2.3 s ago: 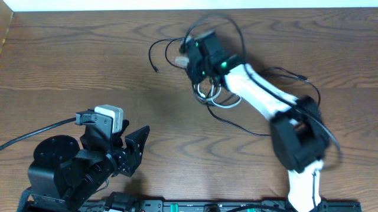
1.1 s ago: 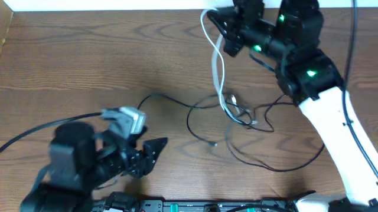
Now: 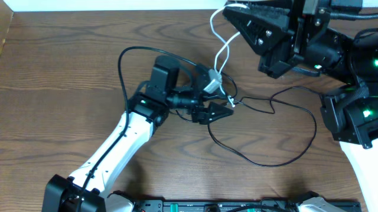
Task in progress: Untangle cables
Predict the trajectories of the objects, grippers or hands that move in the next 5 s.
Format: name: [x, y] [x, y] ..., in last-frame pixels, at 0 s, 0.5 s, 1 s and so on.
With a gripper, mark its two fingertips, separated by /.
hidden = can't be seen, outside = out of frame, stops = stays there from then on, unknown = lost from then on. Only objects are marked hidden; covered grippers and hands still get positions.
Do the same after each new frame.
white cable: [224, 52] [240, 57] [256, 62] [271, 67] [328, 61] [369, 63] [371, 88] hidden [372, 115] stops
robot's left gripper: [228, 95]/[232, 111] [226, 97]/[236, 108] [228, 92]/[239, 102] [225, 66]/[232, 79] [204, 83]/[213, 90] [205, 111]/[218, 117] [218, 129]/[231, 139] [218, 142]/[231, 153] stops
robot's right gripper: [228, 12]/[228, 12] [317, 22]/[317, 22] [335, 11]/[335, 11] [246, 24]/[246, 24] outside outside outside outside outside outside [376, 53]/outside

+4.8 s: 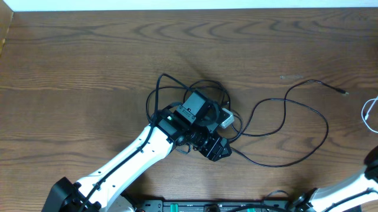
robot's left gripper: [218, 143]/[231, 154] [218, 142]/[231, 154] [218, 142]/[231, 154] [222, 148]/[235, 160] [222, 148]/[235, 160] [222, 148]/[235, 160] [222, 148]/[235, 160] [222, 148]/[235, 160] [222, 148]/[235, 159] [215, 133]/[230, 142] [142, 99]/[163, 95]
robot's right gripper: outside [362, 90]/[362, 90] [354, 118]/[354, 118] [370, 126]/[370, 126] [362, 118]/[362, 118] [371, 114]/[371, 114] outside outside outside [333, 64]/[352, 87] [257, 91]/[284, 88]

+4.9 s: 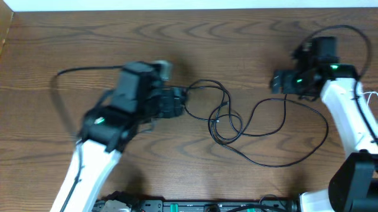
long black cable: [269, 121] [269, 121] [269, 121] [265, 113] [247, 79] [266, 73] [278, 73] [311, 83] [317, 88] [322, 92] [321, 92]
short black cable: [197, 100] [197, 100] [197, 100] [200, 101] [216, 105] [206, 97] [211, 96] [233, 99] [240, 106] [246, 112] [243, 112]
robot's left gripper: [160, 96]/[181, 95] [113, 112]/[135, 105] [112, 113]/[134, 105] [112, 115]/[134, 107] [112, 117]/[135, 109] [113, 117]/[136, 109] [142, 117]/[164, 115] [172, 111]/[193, 115] [208, 122]/[224, 137] [250, 115]/[260, 133] [264, 120]/[272, 135]
robot's right gripper: [267, 86]/[294, 87] [231, 121]/[250, 102] [226, 134]/[236, 115] [227, 109]/[227, 109] outside outside outside outside outside outside outside

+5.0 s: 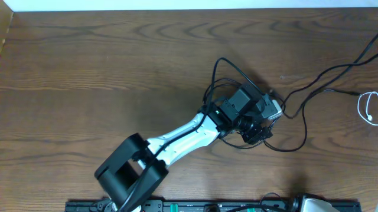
long black cable: [321, 92] [320, 87] [318, 82] [312, 84] [289, 98] [264, 114] [258, 122] [257, 121] [255, 121] [251, 120] [251, 120]
short black cable: [243, 112] [241, 110] [238, 107] [229, 105] [211, 100] [197, 104] [193, 116] [193, 115] stops
robot's left gripper: [264, 120]/[272, 135] [266, 122]/[272, 132] [269, 127]/[269, 128] [244, 108]/[244, 109] [225, 99]/[225, 101] [215, 93]/[221, 100] [198, 93]/[201, 95] [172, 115]/[180, 119] [181, 114]/[188, 117] stops
robot's right gripper: outside outside outside outside [298, 22]/[324, 28] [230, 76]/[253, 62] [236, 78]/[263, 63] [253, 52]/[284, 50] [315, 92]/[351, 94] [248, 116]/[275, 113] [248, 119]/[266, 100]

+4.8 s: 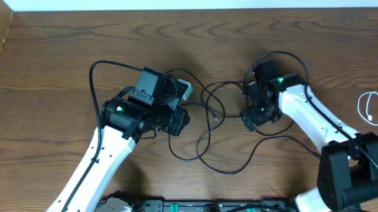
long black cable: [251, 120] [251, 120] [251, 120] [251, 120] [250, 119] [253, 115] [267, 103] [298, 97] stops
short black cable: [193, 113] [193, 113] [193, 113] [193, 113] [193, 113] [194, 112] [199, 105] [235, 84] stops
robot's left gripper: [182, 117]/[189, 120] [181, 116]/[189, 120] [182, 116]/[189, 120] [183, 117]/[190, 120] [183, 117]/[190, 120] [182, 118]/[190, 121] [182, 118]/[190, 122] [201, 128]/[209, 138] [219, 117]/[229, 128] [215, 107]/[227, 119] [238, 125]/[252, 133]
robot's right gripper: [246, 125]/[269, 112] [245, 122]/[261, 101] [238, 120]/[251, 100] [234, 120]/[246, 103] [233, 118]/[237, 112] [237, 93]/[237, 93] outside outside outside outside outside

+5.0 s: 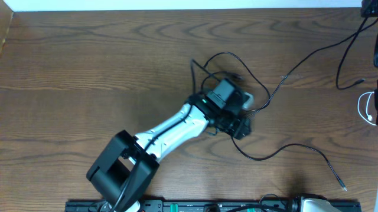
long black cable: [298, 97] [297, 98] [297, 98] [297, 98] [297, 99] [297, 100] [297, 99] [295, 97] [293, 96] stops
short black cable: [235, 83] [235, 83] [235, 82] [235, 83] [235, 83] [235, 83] [235, 82] [234, 77] [233, 73] [233, 69] [233, 68]
robot's left gripper: [238, 125]/[252, 133] [248, 108]/[257, 120] [244, 114]/[251, 124] [239, 114]/[247, 123] [236, 130]/[244, 135] [236, 143]/[251, 148] [234, 142]/[250, 142] [231, 132]/[246, 134] [220, 109]/[236, 110] [223, 103]/[235, 105] [225, 102]/[236, 105]

